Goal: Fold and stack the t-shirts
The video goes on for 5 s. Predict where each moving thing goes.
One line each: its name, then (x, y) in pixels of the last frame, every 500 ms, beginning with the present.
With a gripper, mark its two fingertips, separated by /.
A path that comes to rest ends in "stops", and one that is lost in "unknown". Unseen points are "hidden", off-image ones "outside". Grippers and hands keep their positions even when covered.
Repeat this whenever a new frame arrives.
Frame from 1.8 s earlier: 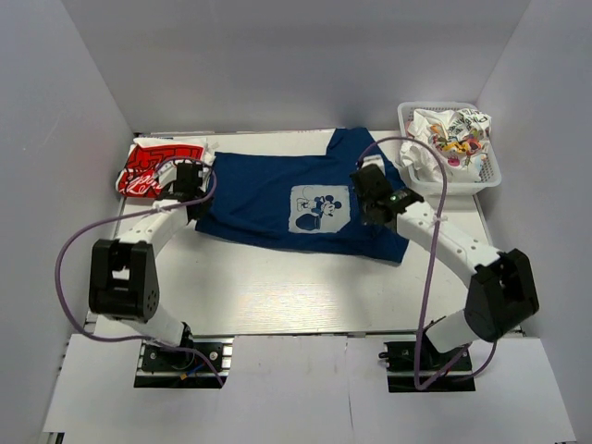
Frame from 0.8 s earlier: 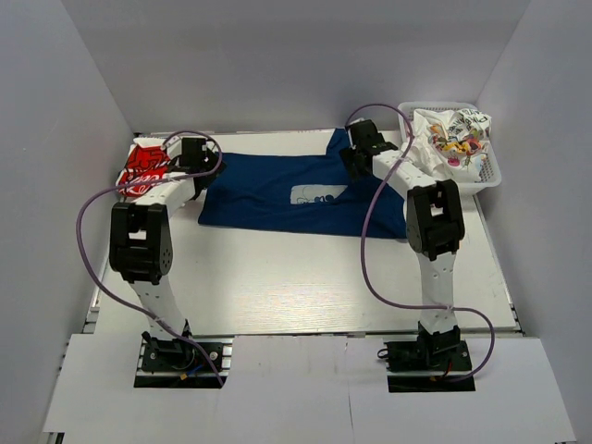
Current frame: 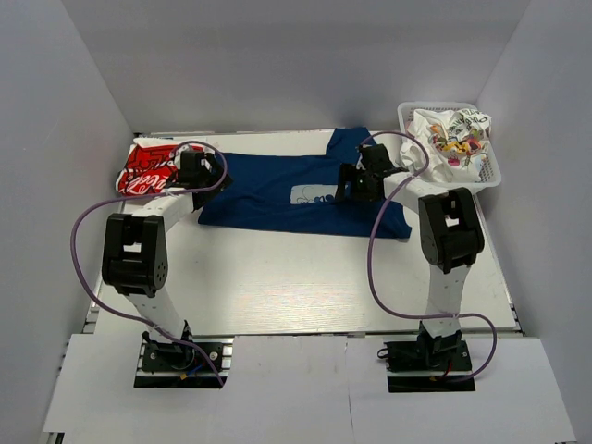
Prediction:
navy blue t-shirt: (305, 191) (305, 188) (305, 188) (305, 188) (304, 183) (305, 181) (307, 181) (309, 224) (310, 240) stops
robot's left gripper: (208, 197)/(230, 180) (211, 203)/(232, 187) (212, 201)/(234, 185) (215, 203)/(236, 187) (215, 204)/(237, 188) (215, 204)/(237, 188) (216, 204)/(238, 188) (211, 245)/(233, 228) (198, 238)/(222, 218) (190, 215)/(211, 196) (197, 211)/(213, 198)
robot's right gripper: (337, 196)/(361, 198) (318, 162)/(339, 164) (337, 179)/(361, 182) (332, 186)/(354, 189) (312, 163)/(333, 165) (336, 183)/(360, 188) (360, 190)/(382, 200) (364, 243)/(387, 254) (374, 233)/(399, 243) (369, 166)/(396, 173) (357, 150)/(383, 149)

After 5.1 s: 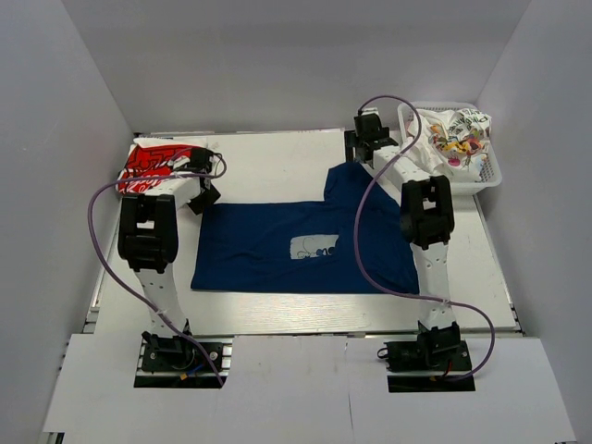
navy blue t-shirt: (310, 242) (310, 242) (310, 242) (310, 243) (310, 246) (309, 253) (308, 258) stops
robot's left gripper: (199, 211)/(211, 202) (206, 205)/(206, 205) (207, 205)/(207, 205) (207, 207)/(207, 207) (205, 199)/(205, 199) (201, 219)/(201, 219) (196, 217)/(196, 217) (195, 228)/(195, 228) (175, 249)/(197, 228) (206, 231)/(229, 213) (201, 237)/(224, 220)
robot's right gripper: (356, 156)/(381, 154) (348, 152)/(373, 150) (343, 159)/(364, 159) (358, 167)/(358, 167) (372, 166)/(372, 166) (388, 210)/(388, 210) (398, 236)/(398, 236) (388, 265)/(388, 265) (367, 274)/(396, 277) (351, 254)/(377, 255) (327, 269)/(349, 265)

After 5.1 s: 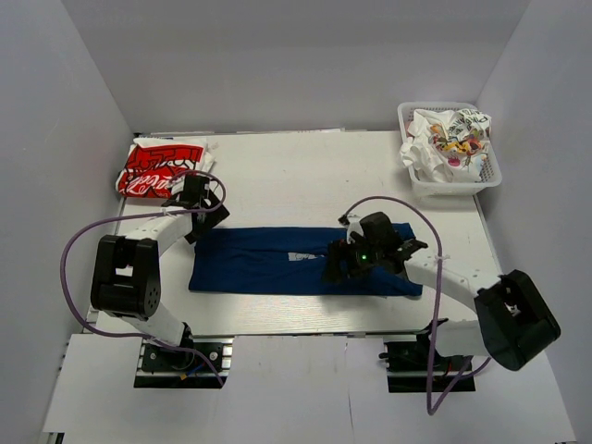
navy blue t-shirt: (306, 261) (305, 251) (303, 240) (300, 232) (296, 230) (299, 227) (308, 222) stops
robot's left gripper: (199, 235)/(222, 217) (198, 235)/(222, 218) (199, 249)/(224, 232) (220, 284)/(249, 272) (240, 271)/(270, 266) (258, 289)/(288, 293) (292, 294)/(322, 300) (284, 291)/(314, 301) (249, 286)/(281, 289) (252, 298)/(282, 301) (269, 298)/(273, 298)
robot's right gripper: (321, 279)/(341, 272) (327, 269)/(350, 264) (352, 242)/(378, 249) (333, 169)/(356, 175) (339, 183)/(363, 185) (330, 178)/(352, 180) (315, 155)/(335, 160) (310, 150)/(331, 146) (328, 223)/(352, 221) (327, 300)/(349, 297) (327, 312)/(336, 311)

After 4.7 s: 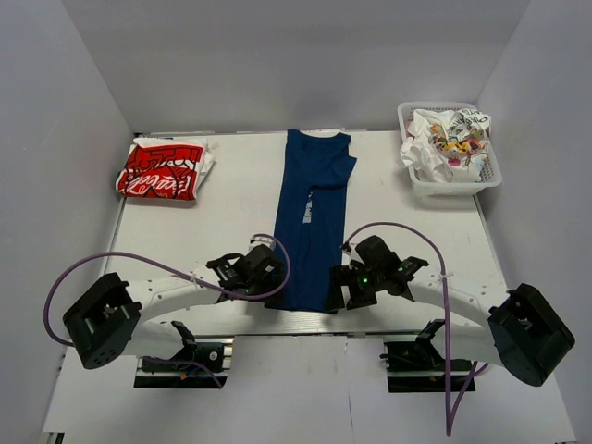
navy blue t-shirt: (311, 221) (311, 221) (313, 216) (313, 198) (313, 192) (313, 188) (313, 188) (313, 188) (313, 188) (311, 201) (310, 214)
robot's left gripper: (260, 295)/(282, 297) (272, 301)/(272, 301) (281, 284)/(281, 284) (285, 222)/(285, 222) (286, 190)/(286, 190) (279, 186)/(290, 184) (255, 204)/(283, 197) (267, 229)/(284, 226) (275, 230)/(282, 229) (278, 248)/(278, 248) (285, 237)/(285, 237)
robot's right gripper: (325, 309)/(346, 306) (334, 311)/(334, 311) (331, 287)/(331, 287) (329, 228)/(329, 228) (339, 201)/(339, 201) (328, 191)/(344, 192) (318, 197)/(342, 198) (326, 228)/(349, 232) (334, 234)/(341, 235) (343, 249)/(343, 249) (347, 241)/(347, 241)

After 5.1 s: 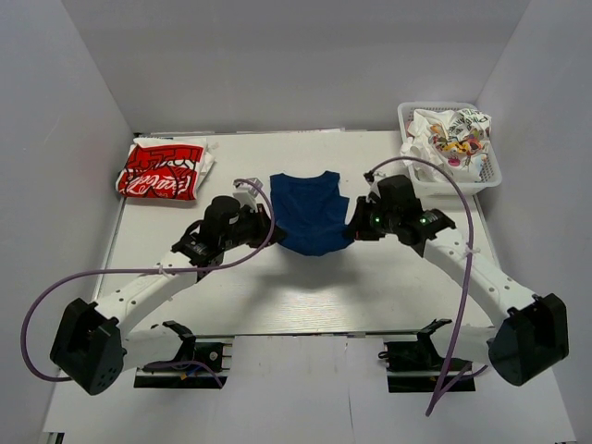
navy blue t-shirt: (310, 213) (307, 204) (304, 196) (304, 191) (304, 190) (306, 188) (307, 183) (306, 182) (308, 182) (294, 183) (246, 180)
robot's left gripper: (285, 232)/(285, 232) (276, 187)/(276, 187) (275, 162)/(275, 162) (261, 156)/(285, 146) (278, 165)/(302, 159) (285, 161)/(307, 155) (275, 160)/(299, 153) (265, 177)/(290, 170) (280, 180)/(295, 178) (281, 178)/(282, 178) (226, 162)/(228, 164)
robot's right gripper: (345, 232)/(345, 232) (343, 198)/(343, 198) (338, 175)/(338, 175) (331, 160)/(348, 168) (320, 164)/(338, 168) (310, 159)/(325, 165) (318, 162)/(335, 167) (332, 187)/(352, 188) (338, 193)/(360, 194) (347, 199)/(371, 199) (353, 201)/(377, 201)

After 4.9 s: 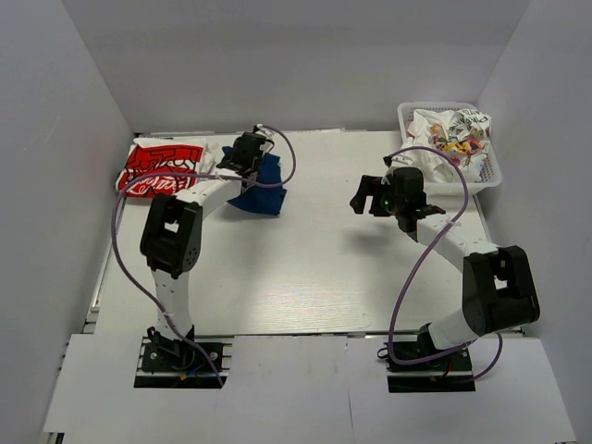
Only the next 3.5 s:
navy blue t-shirt: (254, 182) (196, 167) (193, 156) (184, 159) (179, 162) (175, 165) (170, 164) (166, 164)
robot's left gripper: (232, 165)/(235, 167) (189, 145)/(191, 147) (184, 133)/(187, 134) (167, 131)/(170, 133) (150, 149)/(153, 150) (120, 142)/(149, 148) (129, 139)/(160, 136) (215, 182)/(242, 179)
robot's right gripper: (352, 201)/(377, 202) (354, 200)/(380, 201) (354, 201)/(379, 202) (351, 205)/(376, 205) (350, 203)/(374, 204) (349, 202)/(373, 203) (351, 197)/(376, 198) (354, 223)/(377, 225)

